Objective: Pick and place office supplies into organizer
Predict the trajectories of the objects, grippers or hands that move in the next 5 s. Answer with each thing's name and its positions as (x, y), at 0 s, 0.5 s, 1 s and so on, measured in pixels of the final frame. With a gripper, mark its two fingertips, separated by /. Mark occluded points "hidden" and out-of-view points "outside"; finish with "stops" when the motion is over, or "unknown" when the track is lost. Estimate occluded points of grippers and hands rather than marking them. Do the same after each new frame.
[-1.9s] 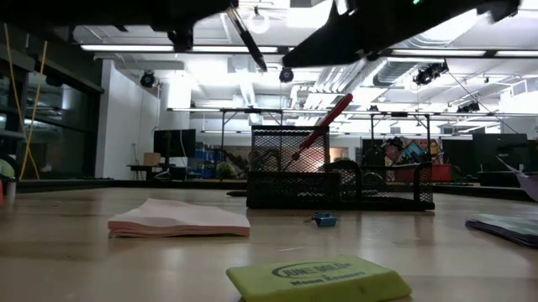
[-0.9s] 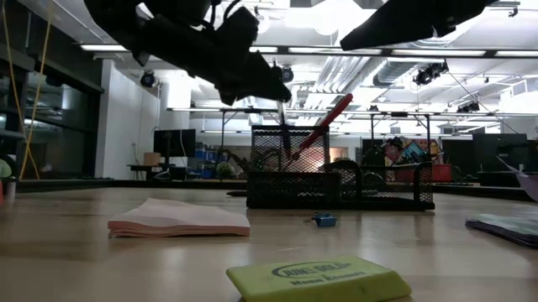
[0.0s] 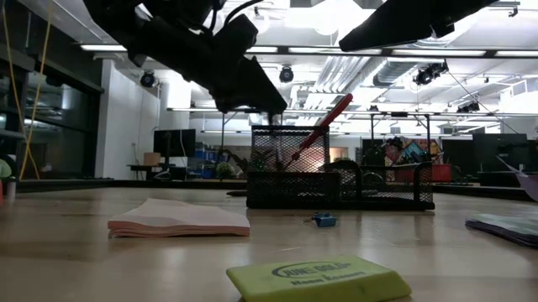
clear pen with dark grip: (277, 153) (289, 164) stops
robot's left gripper: (283, 111)/(287, 109) (285, 70)/(290, 57) (265, 50)/(268, 40) (248, 66)/(245, 59) (230, 68)/(228, 62) (230, 65)/(230, 64) (230, 51)/(232, 49) (230, 69)/(234, 67) (231, 73)/(235, 70) (233, 66)/(237, 63) (233, 67)/(237, 64)
robot's right gripper: (340, 46)/(343, 47) (337, 65)/(340, 65) (336, 91)/(337, 84) (342, 109)/(342, 102) (363, 44)/(362, 45) (363, 57)/(364, 59) (358, 78)/(361, 80) (353, 103)/(357, 104) (354, 99)/(358, 100) (349, 115)/(353, 116) (347, 123)/(350, 122)

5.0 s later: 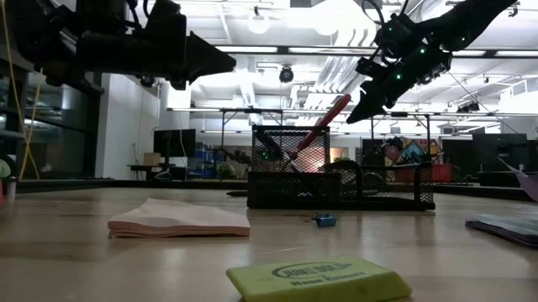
robot's left gripper: (233, 67)/(237, 64) (233, 70)/(236, 68) (230, 68)/(235, 67) (231, 63)/(235, 61) (233, 68)/(236, 65) (233, 72)/(236, 70) (234, 71)/(237, 69) (234, 72)/(237, 70) (234, 80)/(236, 78) stops
robot's right gripper: (347, 123)/(350, 122) (348, 124)/(351, 124) (346, 124)/(350, 124) (346, 123)/(348, 124) (351, 132)/(352, 133) (342, 126)/(341, 121) (360, 148)/(356, 144) (364, 154)/(359, 153) (374, 164)/(366, 164) (372, 164)/(364, 164) (373, 173)/(364, 174)

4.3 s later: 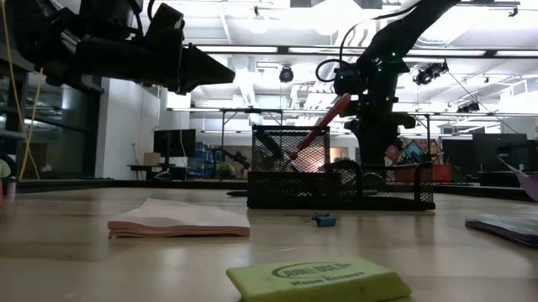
black pen: (357, 195) (357, 195) (357, 195) (357, 195) (356, 194) (355, 193) (346, 179) (325, 144) (304, 109) (285, 76) (274, 49)
robot's right gripper: (372, 164)/(365, 164) (373, 165)/(365, 165) (368, 188)/(359, 187) (363, 193)/(355, 191) (362, 204)/(357, 203) (353, 194)/(353, 194) (340, 187)/(340, 187) (323, 138)/(323, 138) (301, 104)/(301, 104) (283, 76)/(283, 76) (264, 51)/(264, 51)

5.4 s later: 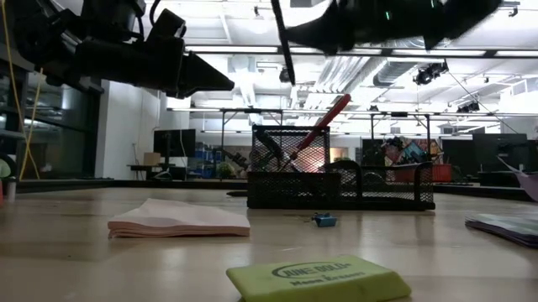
black pen: (282, 36) (277, 58) (267, 59) (267, 59) (267, 56) (267, 57) (267, 59) (266, 64) (265, 69) (272, 88) (285, 131)
robot's left gripper: (233, 86)/(235, 85) (247, 59)/(250, 54) (255, 48)/(256, 41) (260, 35)/(261, 28) (273, 40)/(274, 33) (273, 41)/(273, 40) (273, 44)/(273, 42) (272, 50)/(273, 48) (271, 57)/(272, 55) (281, 72)/(282, 70) (282, 89)/(284, 83)
robot's right gripper: (281, 36)/(281, 36) (274, 61)/(274, 61) (266, 63)/(266, 63) (265, 60)/(265, 60) (265, 59)/(265, 59) (265, 59)/(265, 59) (265, 62)/(265, 63) (270, 79)/(273, 80) (297, 53)/(302, 50) (299, 60)/(302, 60) (299, 60)/(302, 59)

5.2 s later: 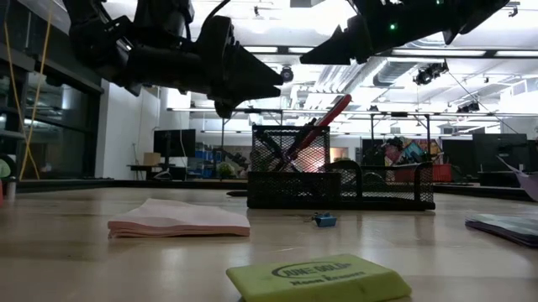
robot's left gripper: (281, 92)/(284, 83) (269, 93)/(275, 87) (238, 107)/(245, 101) (241, 113)/(249, 109) (235, 135)/(242, 132) (231, 157)/(239, 152) (229, 166)/(235, 166) (226, 180)/(232, 181) (230, 185)/(236, 185) (231, 187)/(238, 187) (236, 188)/(239, 189)
robot's right gripper: (300, 61)/(302, 61) (304, 73)/(306, 72) (306, 81)/(308, 80) (310, 89)/(311, 87) (310, 89)/(310, 87) (311, 89)/(310, 88) (311, 93)/(310, 93) stops

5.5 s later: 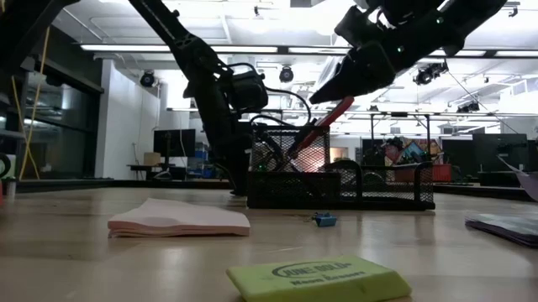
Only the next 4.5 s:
black pen: (266, 193) (270, 193) (273, 193) (284, 179) (291, 143) (292, 99) (292, 55) (293, 38) stops
robot's left gripper: (239, 193)/(241, 194) (241, 193)/(242, 194) (246, 191)/(246, 191) (259, 177)/(259, 177) (267, 143)/(267, 143) (270, 93)/(270, 93) (275, 71)/(275, 71) (277, 65)/(277, 65) (277, 69)/(277, 68) (277, 70)/(277, 70)
robot's right gripper: (311, 105)/(310, 105) (304, 97)/(304, 96) (300, 88)/(301, 87) (302, 85)/(306, 83) (318, 76)/(324, 74) (358, 38)/(361, 42) (366, 24)/(362, 33) (325, 23)/(323, 35) (303, 16)/(300, 27) (302, 16)/(302, 17)

